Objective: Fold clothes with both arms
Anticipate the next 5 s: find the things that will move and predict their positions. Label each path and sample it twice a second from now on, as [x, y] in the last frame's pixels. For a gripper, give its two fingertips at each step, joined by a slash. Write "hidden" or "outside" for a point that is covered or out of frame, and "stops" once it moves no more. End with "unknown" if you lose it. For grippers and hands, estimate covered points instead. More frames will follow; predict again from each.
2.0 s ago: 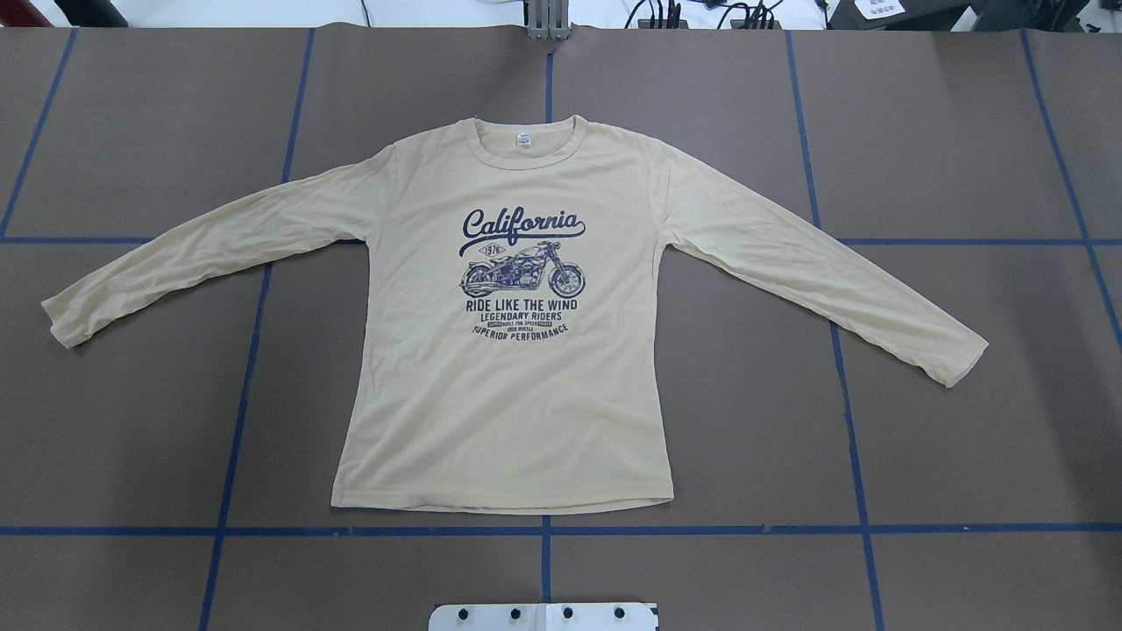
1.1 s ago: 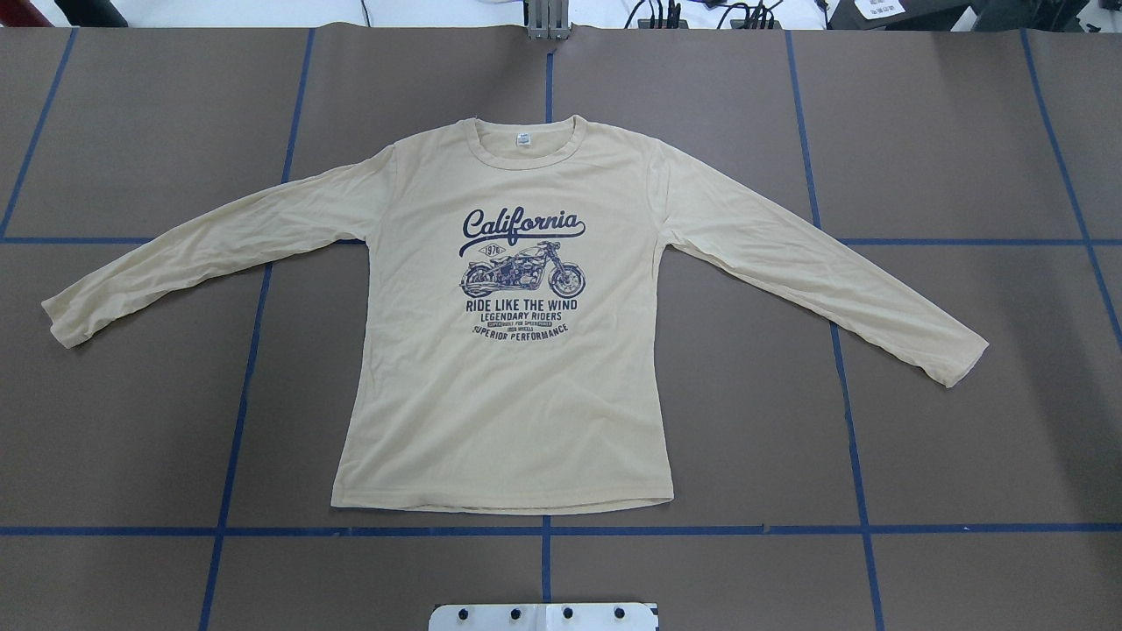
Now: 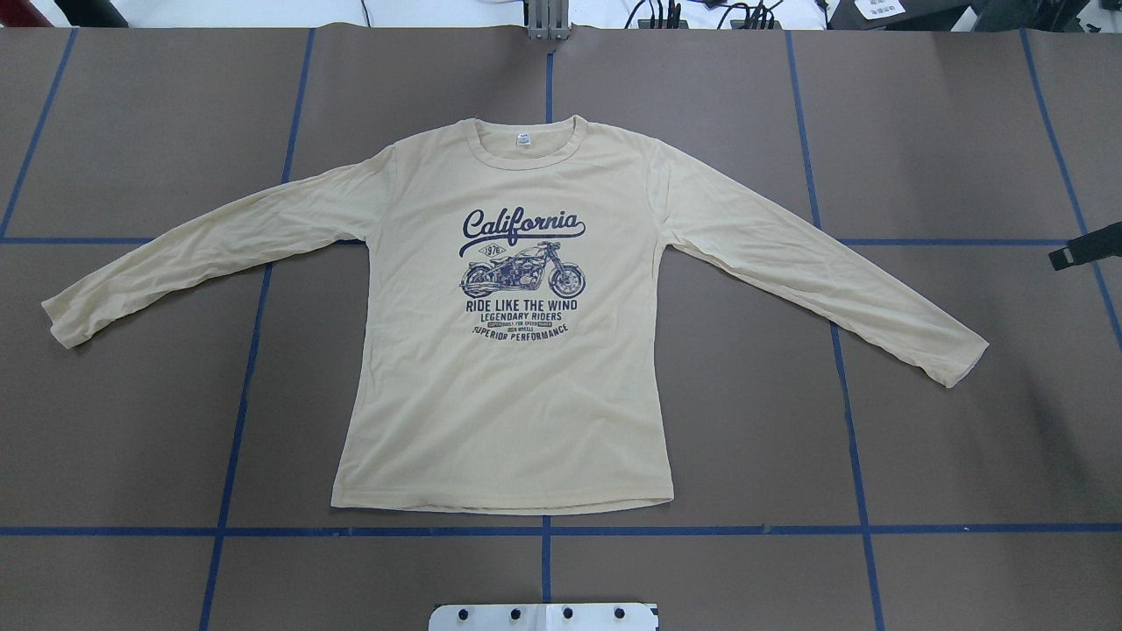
cream long-sleeve shirt: [510, 308] [510, 308] [510, 308] [510, 308] [510, 308] [510, 308] [509, 308] [502, 307] [490, 305] [481, 305] [475, 306]
robot's right gripper: [1053, 263]/[1112, 248] [956, 300]/[1011, 292] [939, 329]/[985, 323] [953, 346]/[994, 341] [952, 350]/[985, 345] [963, 347]/[966, 347] [947, 334]/[948, 333] [883, 274]/[885, 274] [713, 195]/[715, 195] [557, 145]/[558, 145] [428, 122]/[430, 123]

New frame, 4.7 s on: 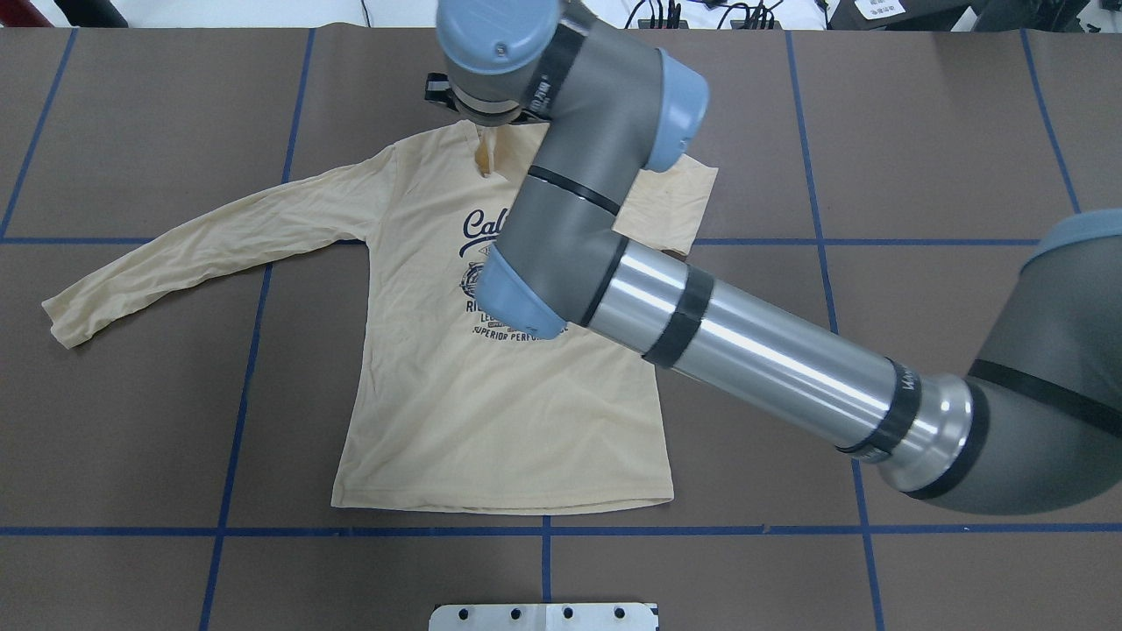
robot's left gripper: outside outside outside outside outside outside outside outside/[7, 281] [7, 285]/[55, 297] [37, 299]/[69, 308] [39, 301]/[70, 310]
robot's right gripper: [483, 118]/[485, 119] [392, 151]/[394, 151] [349, 164]/[366, 166] [308, 131]/[378, 148] [383, 113]/[457, 130] [591, 127]/[663, 134] [850, 173]/[922, 163] [1007, 217]/[1077, 200] [1027, 223]/[1096, 205] stops

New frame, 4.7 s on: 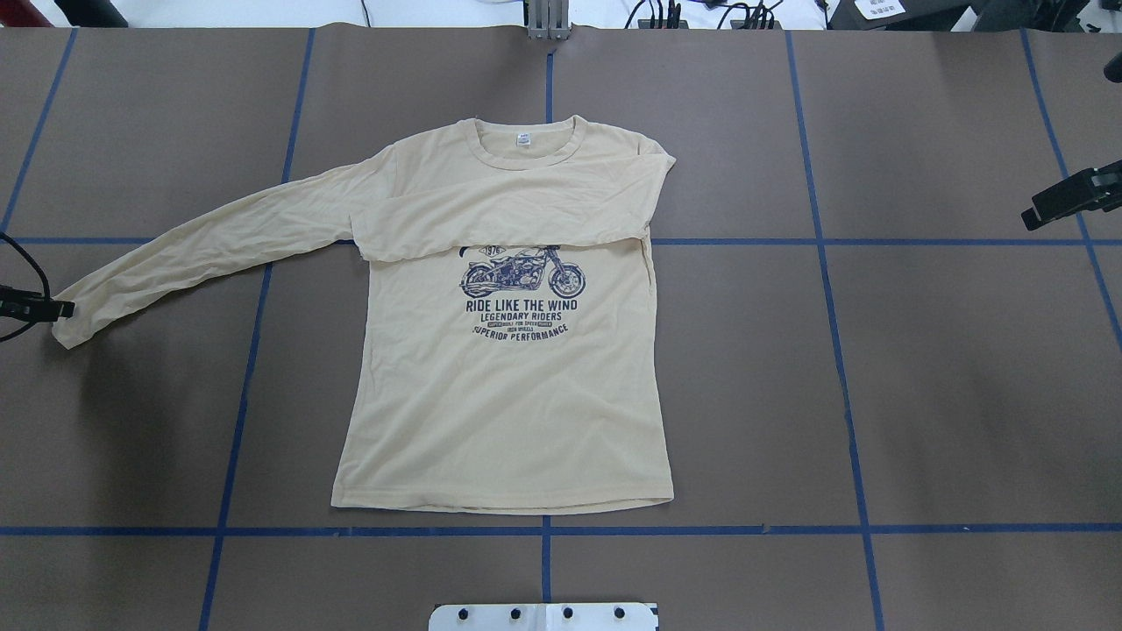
cream long-sleeve shirt: [470, 310] [470, 310] [470, 310] [470, 310] [470, 310] [470, 310] [470, 308] [480, 305] [495, 307] [506, 311] [508, 313]
robot's left gripper: [39, 301]/[71, 310] [39, 301]/[69, 310] [43, 302]/[67, 309] [43, 302]/[67, 309] [54, 306]/[56, 306] [63, 295]/[64, 295] [86, 245]/[87, 245] [174, 148]/[175, 149] [313, 96]/[314, 96] [522, 93]/[523, 93] [633, 164]/[633, 164]

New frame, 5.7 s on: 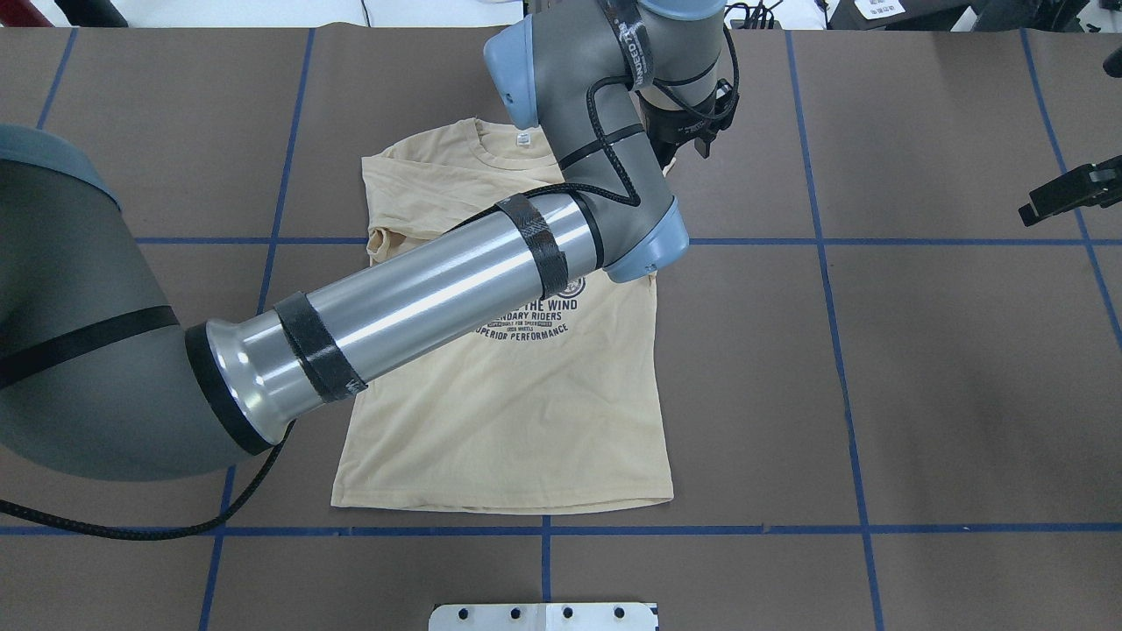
robot's left gripper: [656, 181]/[697, 154] [637, 189]/[703, 160] [502, 243]/[576, 233] [355, 312]/[429, 318] [301, 383]/[369, 393] [298, 460]/[362, 466] [312, 477]/[357, 480] [321, 486]/[351, 488] [324, 494]/[351, 497] [341, 500]/[359, 501] [336, 500]/[352, 502]
robot's right gripper: [1025, 218]/[1095, 201] [1021, 215]/[1091, 198] [924, 231]/[993, 227] [809, 312]/[879, 316] [739, 427]/[812, 432] [729, 461]/[801, 464] [728, 466]/[801, 468] stops

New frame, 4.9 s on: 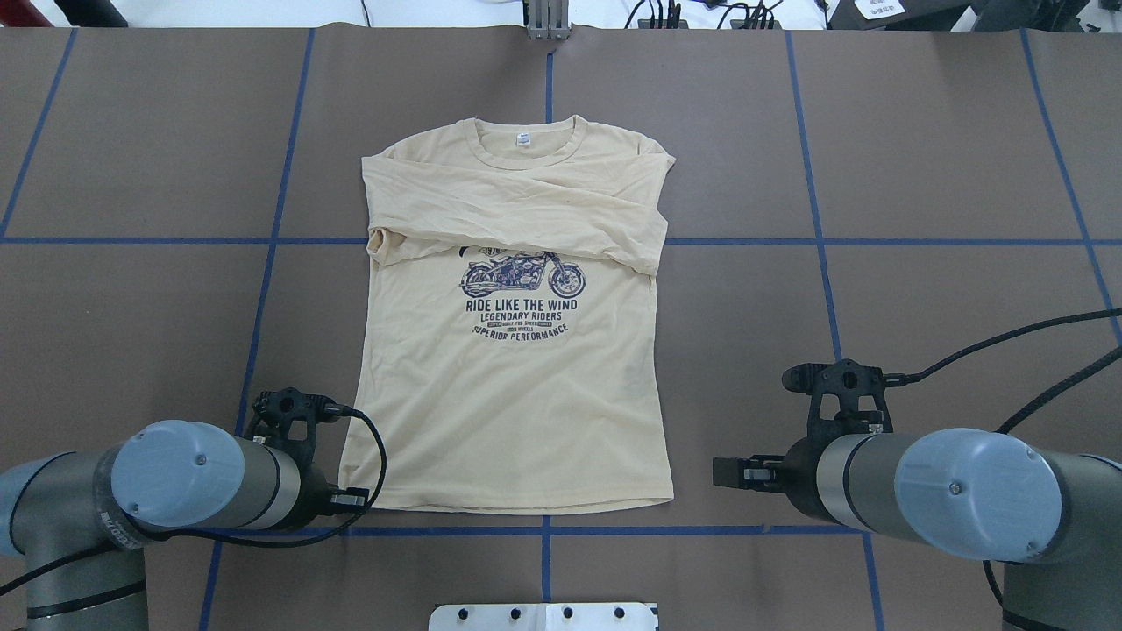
robot's right gripper: [724, 470]/[797, 472] [723, 470]/[796, 472] [722, 472]/[796, 473] [700, 483]/[772, 485] [650, 492]/[717, 494] [638, 491]/[683, 492] [645, 482]/[679, 483] [649, 482]/[680, 482] [649, 489]/[677, 489] [652, 491]/[671, 491] [662, 485]/[663, 485]

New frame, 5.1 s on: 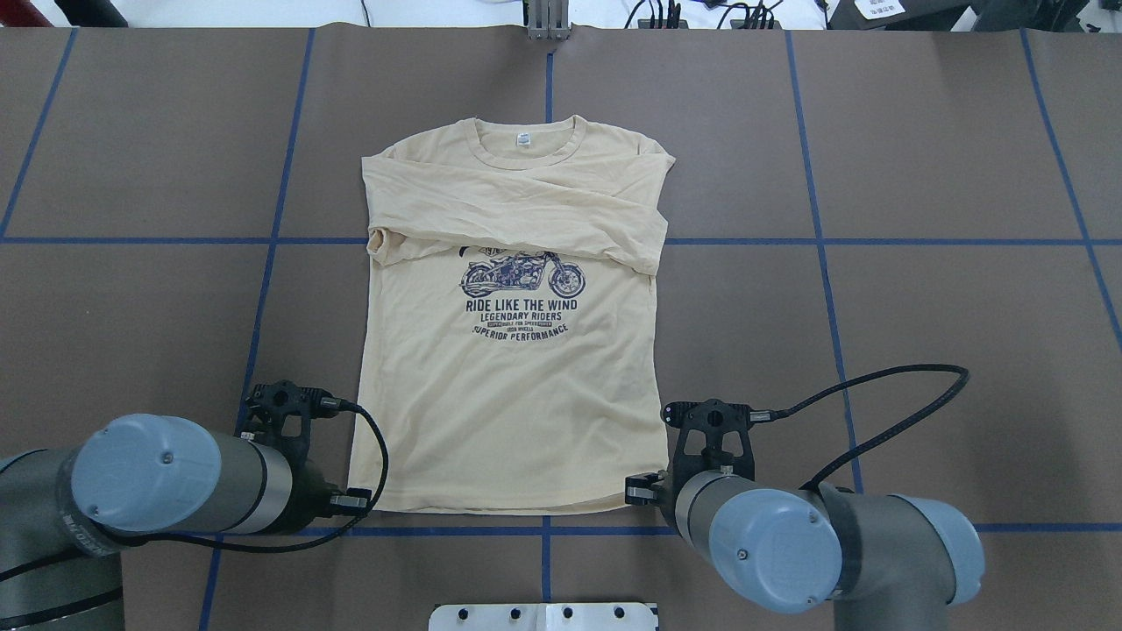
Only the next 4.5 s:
cream long-sleeve shirt: [510, 317] [513, 376] [511, 468] [508, 422] [507, 390] [507, 375] stops
robot's left gripper: [351, 503]/[352, 503] [336, 562]/[337, 563] outside [338, 516]/[339, 516] [337, 364]/[338, 364] [337, 282]/[338, 282] [343, 272]/[344, 272] [347, 272]/[361, 272] [326, 268]/[385, 270] [315, 268]/[382, 272]
robot's right gripper: [663, 480]/[664, 480] [705, 532]/[706, 532] [746, 613]/[747, 613] [692, 466]/[693, 466] [660, 351]/[661, 351] [647, 279]/[648, 279] [651, 258]/[651, 258] [645, 254]/[667, 255] [627, 248]/[693, 251] [634, 247]/[700, 252]

